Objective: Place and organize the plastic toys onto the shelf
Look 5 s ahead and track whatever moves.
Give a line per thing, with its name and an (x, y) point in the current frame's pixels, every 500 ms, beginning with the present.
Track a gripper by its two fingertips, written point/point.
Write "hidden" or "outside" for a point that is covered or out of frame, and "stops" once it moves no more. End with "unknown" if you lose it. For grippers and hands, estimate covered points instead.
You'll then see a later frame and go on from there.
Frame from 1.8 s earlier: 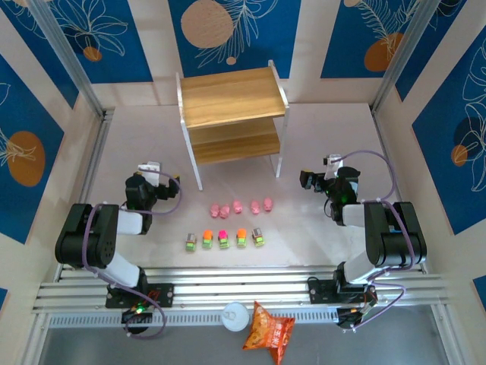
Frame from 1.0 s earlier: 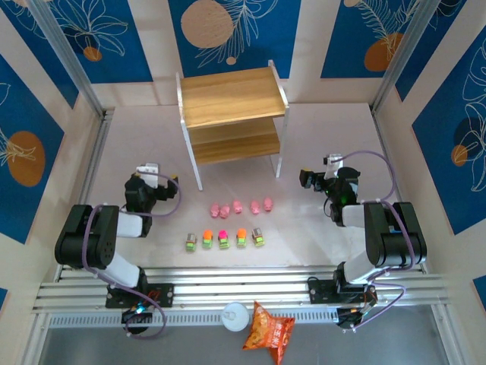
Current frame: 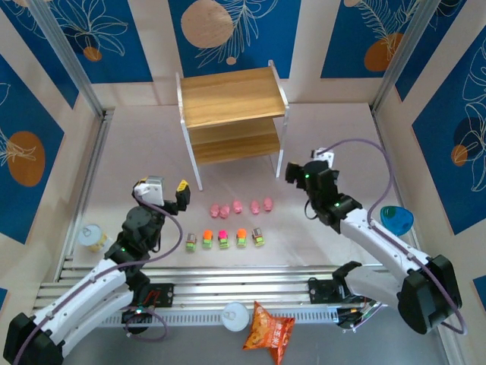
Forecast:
robot's left gripper: (153, 178)/(183, 181) (168, 194)/(196, 200) (169, 197)/(197, 203) (169, 197)/(197, 203) (170, 197)/(197, 203) (170, 198)/(197, 203) (170, 198)/(198, 204) (170, 198)/(198, 204) (176, 198)/(203, 206) (190, 199)/(214, 210) (194, 200)/(217, 212)
robot's right gripper: (296, 164)/(324, 169) (265, 212)/(294, 208) (259, 238)/(282, 234) (252, 239)/(268, 236) (254, 240)/(266, 237) (253, 239)/(263, 237) (253, 239)/(264, 237) (256, 238)/(263, 237) (265, 223)/(272, 222) (268, 190)/(275, 189) (266, 163)/(273, 162)

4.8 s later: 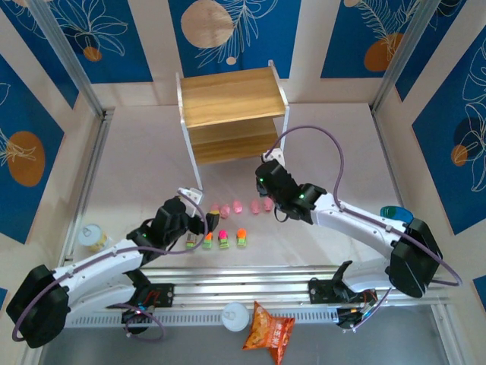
robot's left gripper: (193, 201)/(216, 212) (194, 200)/(218, 212) (195, 200)/(218, 212) (195, 200)/(218, 212) (195, 199)/(218, 211) (195, 199)/(218, 211) (191, 197)/(215, 208) (184, 194)/(210, 200) (188, 191)/(214, 198) (192, 192)/(216, 201) (195, 194)/(218, 203)
robot's right gripper: (265, 174)/(272, 173) (265, 151)/(272, 150) (262, 147)/(268, 146) (262, 147)/(269, 146) (263, 146)/(270, 145) (261, 144)/(272, 143) (258, 144)/(273, 143) (261, 159)/(277, 157) (250, 201)/(264, 198) (243, 231)/(256, 229) (240, 241)/(253, 239)

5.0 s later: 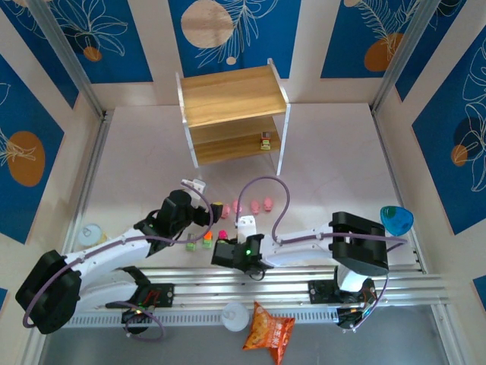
robot's left gripper: (195, 194)/(218, 203) (195, 194)/(218, 203) (195, 194)/(218, 204) (195, 195)/(218, 204) (195, 194)/(218, 204) (195, 195)/(218, 204) (196, 195)/(218, 204) (198, 195)/(219, 205) (202, 196)/(223, 207) stops
robot's right gripper: (240, 241)/(253, 239) (238, 242)/(251, 241) (235, 241)/(249, 239) (237, 237)/(247, 237) (239, 237)/(248, 237) (240, 236)/(247, 236) (247, 232)/(254, 232) (252, 205)/(259, 204) (249, 173)/(256, 172) (250, 156)/(257, 155) (248, 149)/(255, 148)

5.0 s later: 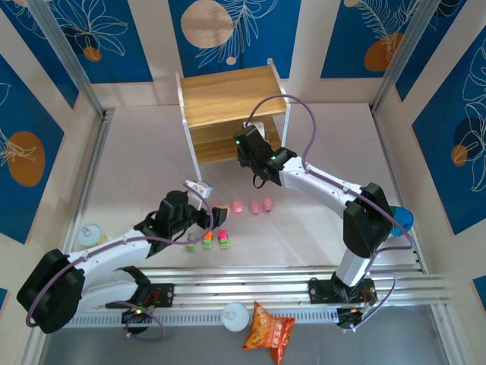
robot's left gripper: (205, 196)/(225, 207) (205, 196)/(225, 207) (205, 196)/(225, 207) (205, 195)/(225, 206) (200, 193)/(223, 203) (199, 194)/(222, 202) (190, 194)/(215, 201) (183, 207)/(205, 212) (180, 225)/(201, 230) (178, 232)/(196, 234) (180, 241)/(195, 243)
robot's right gripper: (248, 149)/(255, 148) (250, 145)/(257, 145) (250, 145)/(256, 144) (247, 145)/(258, 144) (246, 145)/(259, 143) (250, 165)/(263, 163) (256, 194)/(270, 191) (268, 212)/(284, 208) (271, 216)/(291, 211) (271, 218)/(288, 213) (272, 217)/(287, 213)

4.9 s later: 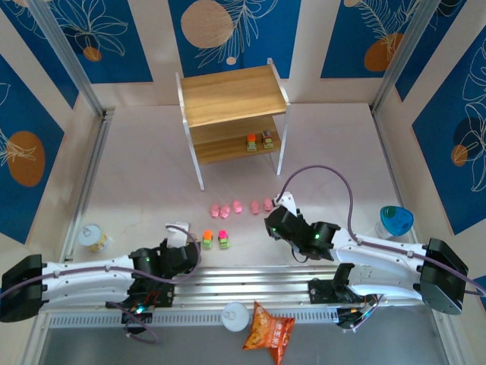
robot's left gripper: (179, 240)/(195, 242) (183, 243)/(196, 246) (186, 242)/(198, 244) (185, 244)/(196, 246) (188, 244)/(195, 245) (192, 237)/(199, 238) (214, 212)/(221, 213) (229, 176)/(236, 177) (233, 159)/(240, 160) (235, 148)/(242, 149) (235, 146)/(242, 147)

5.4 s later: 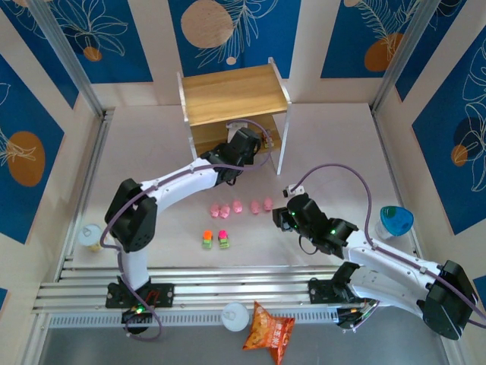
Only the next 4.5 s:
robot's left gripper: (235, 144)/(242, 144) (233, 143)/(243, 144) (230, 145)/(242, 146) (231, 156)/(245, 158) (222, 178)/(236, 181) (207, 206)/(223, 210) (205, 227)/(219, 230) (197, 237)/(211, 240) (201, 239)/(213, 240) (201, 238)/(211, 239)
robot's right gripper: (277, 210)/(287, 207) (277, 210)/(287, 208) (277, 211)/(287, 208) (277, 211)/(287, 208) (272, 214)/(284, 210) (267, 219)/(282, 213) stops

